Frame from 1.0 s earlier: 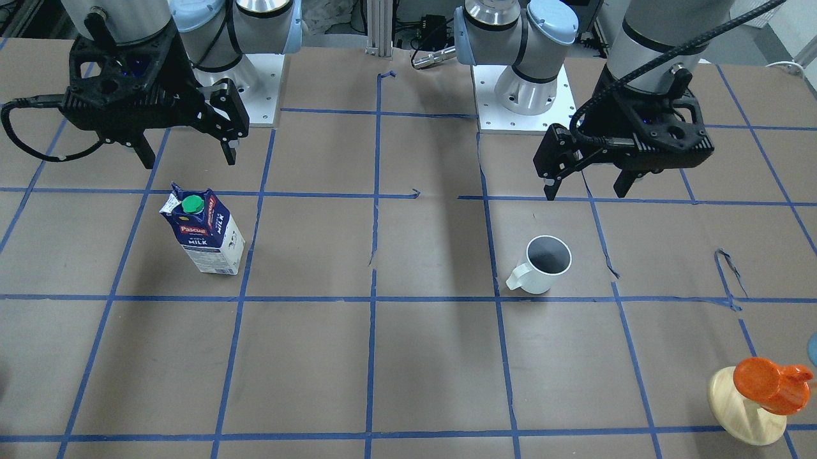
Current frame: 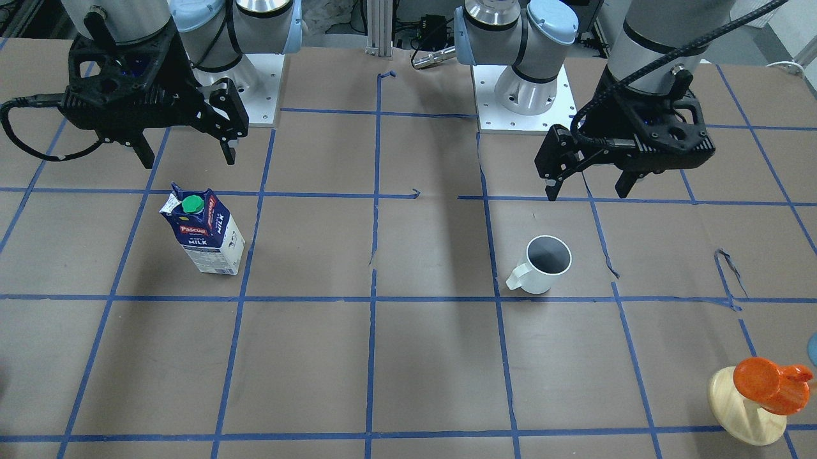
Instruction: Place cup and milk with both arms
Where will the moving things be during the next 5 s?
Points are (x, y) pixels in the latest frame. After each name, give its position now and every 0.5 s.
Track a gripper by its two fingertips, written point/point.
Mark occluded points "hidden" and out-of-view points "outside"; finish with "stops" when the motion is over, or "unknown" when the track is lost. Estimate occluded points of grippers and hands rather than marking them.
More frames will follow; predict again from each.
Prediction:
robot's left gripper: (616, 194)/(553, 197) (617, 190)/(554, 192) (616, 180)/(553, 182) (619, 181)/(557, 183) (619, 180)/(556, 183) (619, 184)/(559, 187) (629, 220)/(579, 224) (610, 240)/(568, 241) (592, 251)/(556, 252) (575, 262)/(550, 264) (556, 265)/(553, 265)
robot's right gripper: (228, 159)/(153, 161) (228, 159)/(153, 161) (228, 160)/(153, 163) (228, 168)/(153, 171) (228, 171)/(154, 174) (226, 173)/(152, 176) (217, 176)/(143, 177) (191, 190)/(121, 190) (204, 199)/(144, 200) (209, 213)/(151, 214) (218, 214)/(163, 215)

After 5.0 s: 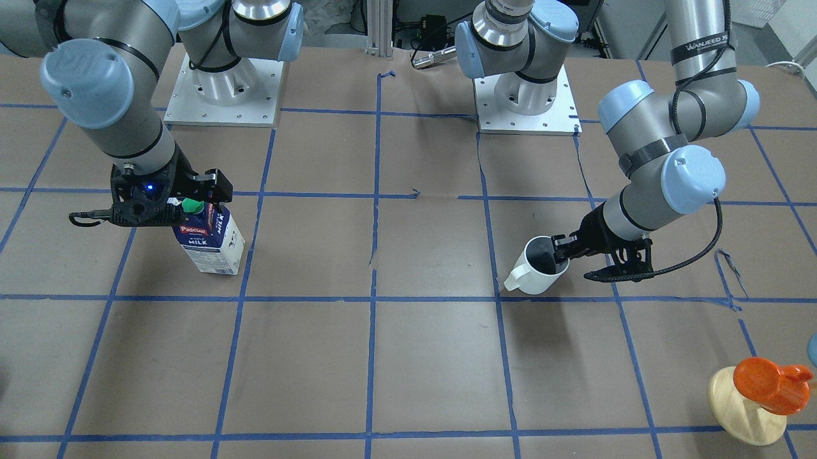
blue and white milk carton: (204, 233) (204, 233) (204, 237) (202, 243) (211, 246) (248, 254) (292, 265) (315, 271) (324, 273) stops
white mug: (539, 265) (496, 273) (434, 279) (396, 282) (386, 285) stops
robot's left gripper: (557, 265)/(554, 265) (523, 271)/(521, 271) (462, 275)/(459, 275) (419, 279)/(416, 280) (407, 278)/(403, 278) (440, 276)/(400, 281) (526, 269)/(471, 267) (603, 222)/(541, 220) (617, 215)/(554, 213) stops
robot's right gripper: (217, 214)/(162, 214) (220, 219)/(169, 220) (209, 224)/(175, 225) (202, 227)/(175, 227) (201, 229)/(174, 229) (233, 231)/(207, 230) (303, 251)/(277, 249) (326, 258)/(301, 256) (331, 262)/(303, 260) (336, 255)/(283, 250) (282, 204)/(216, 203)

